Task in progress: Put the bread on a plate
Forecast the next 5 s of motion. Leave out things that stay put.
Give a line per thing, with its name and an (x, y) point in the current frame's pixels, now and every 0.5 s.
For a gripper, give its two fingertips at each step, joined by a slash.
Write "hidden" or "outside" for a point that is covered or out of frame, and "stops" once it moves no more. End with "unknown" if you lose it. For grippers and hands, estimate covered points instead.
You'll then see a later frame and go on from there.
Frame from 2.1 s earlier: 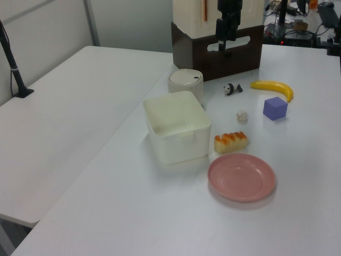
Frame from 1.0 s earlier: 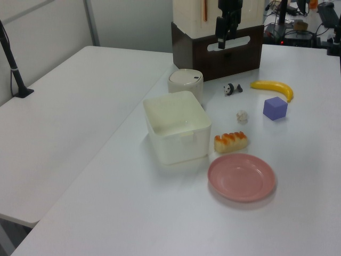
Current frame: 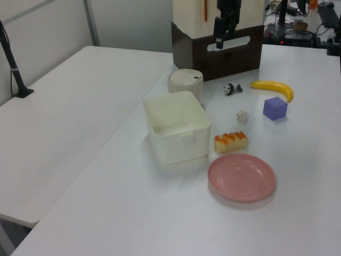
toasted bread roll: (231, 142) (231, 142) (231, 142) (231, 142) (231, 142) (231, 142) (231, 142) (231, 142) (230, 142) (232, 137) (240, 135)
gripper: (231, 39)/(220, 48) (231, 39)/(220, 48) (232, 42)/(222, 51) (229, 67)/(227, 81) (231, 103)/(238, 120) (235, 114)/(243, 132) (228, 125)/(236, 142) (229, 129)/(237, 147) (228, 137)/(232, 147) (227, 134)/(229, 140) (238, 128)/(242, 134)

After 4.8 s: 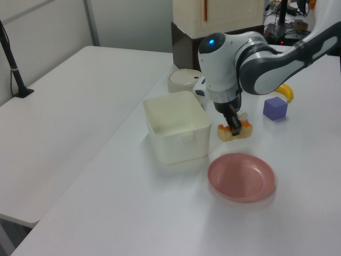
toasted bread roll: (235, 131) (245, 143) (249, 165) (248, 172) (247, 178) stops
gripper: (232, 128)/(235, 133) (242, 137)/(246, 143) (243, 158)/(250, 167) (232, 149)/(248, 168) (225, 111)/(235, 129) (229, 95)/(237, 113) (226, 60)/(224, 72) (225, 45)/(218, 55) (226, 38)/(217, 47) (226, 35)/(216, 44) (231, 39)/(220, 48)

